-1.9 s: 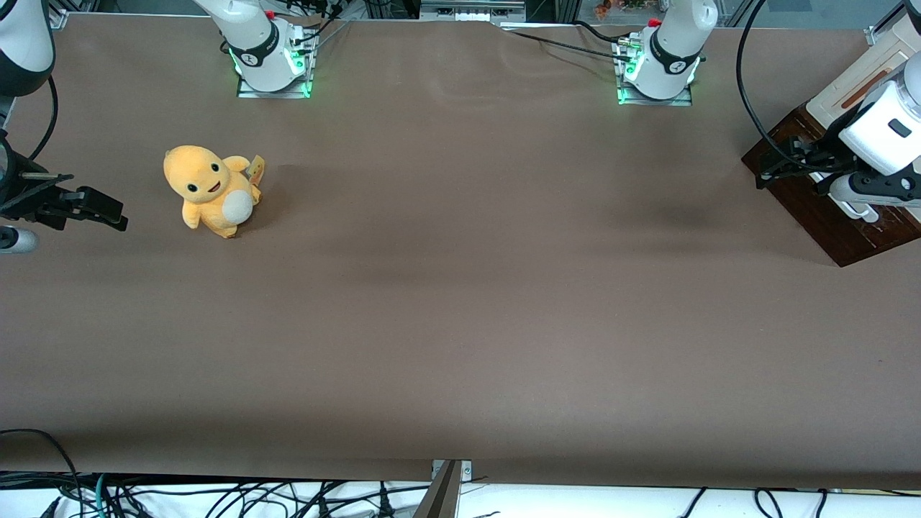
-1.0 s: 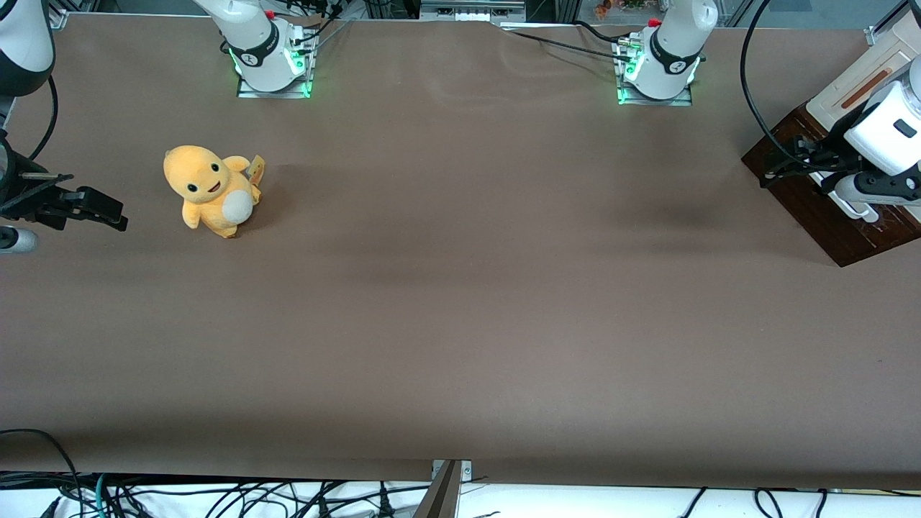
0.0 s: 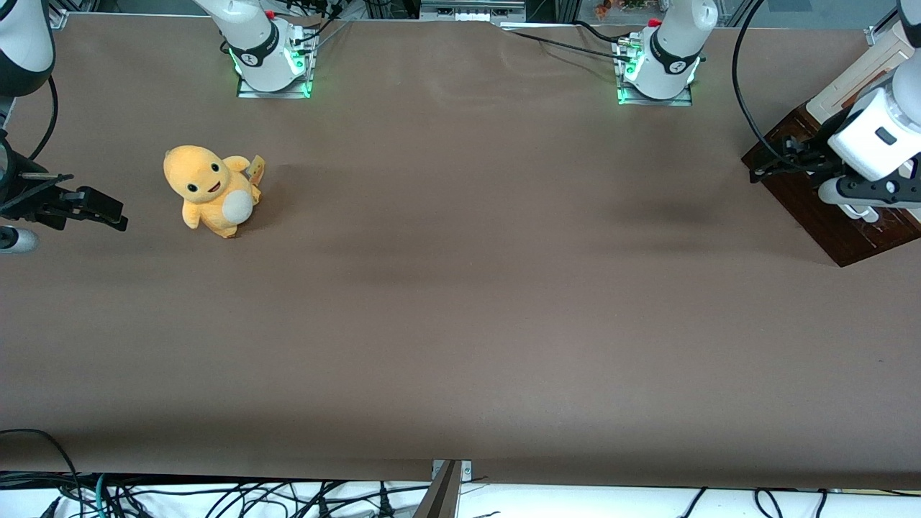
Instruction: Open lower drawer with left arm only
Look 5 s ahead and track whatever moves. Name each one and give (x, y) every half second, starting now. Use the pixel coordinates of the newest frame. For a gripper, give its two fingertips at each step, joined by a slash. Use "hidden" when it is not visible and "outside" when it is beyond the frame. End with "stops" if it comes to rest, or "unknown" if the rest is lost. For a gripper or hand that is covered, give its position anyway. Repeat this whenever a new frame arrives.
gripper: (753, 177)/(809, 180) (782, 182)/(845, 178) (800, 197)/(862, 181) (784, 196)/(831, 176) (788, 192)/(825, 172) (797, 190)/(829, 174) (807, 188)/(833, 173) (815, 182)/(832, 173) (819, 183)/(833, 175) (826, 180)/(833, 176) (827, 180)/(833, 176)

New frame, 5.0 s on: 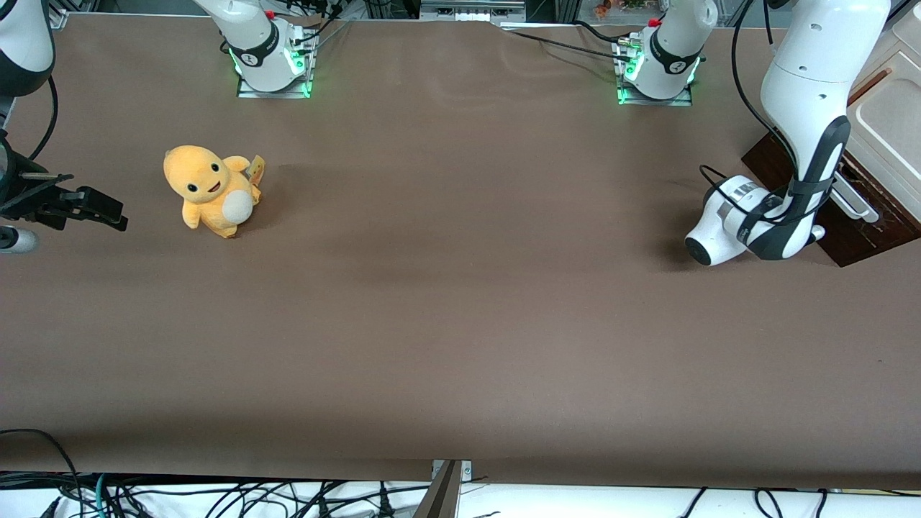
lower wooden drawer with white handle: (876, 170) (874, 171) (868, 175) (859, 180) (853, 183) (849, 185) (844, 187) (839, 190) stops
gripper: (827, 180)/(833, 176) (825, 181)/(831, 177) (820, 185)/(826, 182) (809, 191)/(815, 188) (802, 193)/(809, 190) (798, 196)/(804, 192) (794, 197)/(801, 194) (789, 201)/(795, 197) (776, 199)/(788, 192) (762, 206)/(794, 189) (741, 217)/(783, 203)

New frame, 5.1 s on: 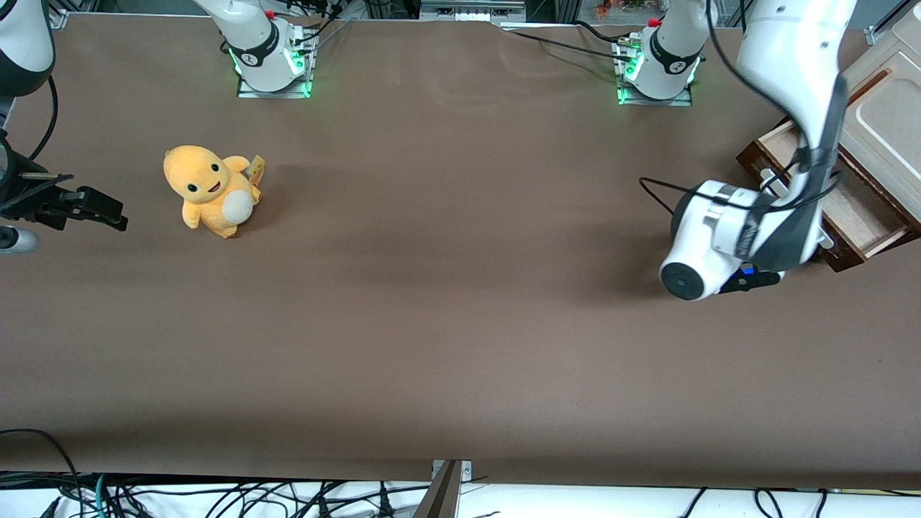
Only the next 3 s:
gripper: (734, 221)/(779, 208) (711, 233)/(763, 227) (693, 229)/(747, 227) (727, 217)/(784, 223) (736, 212)/(791, 219) (740, 202)/(797, 209) (744, 199)/(800, 205)

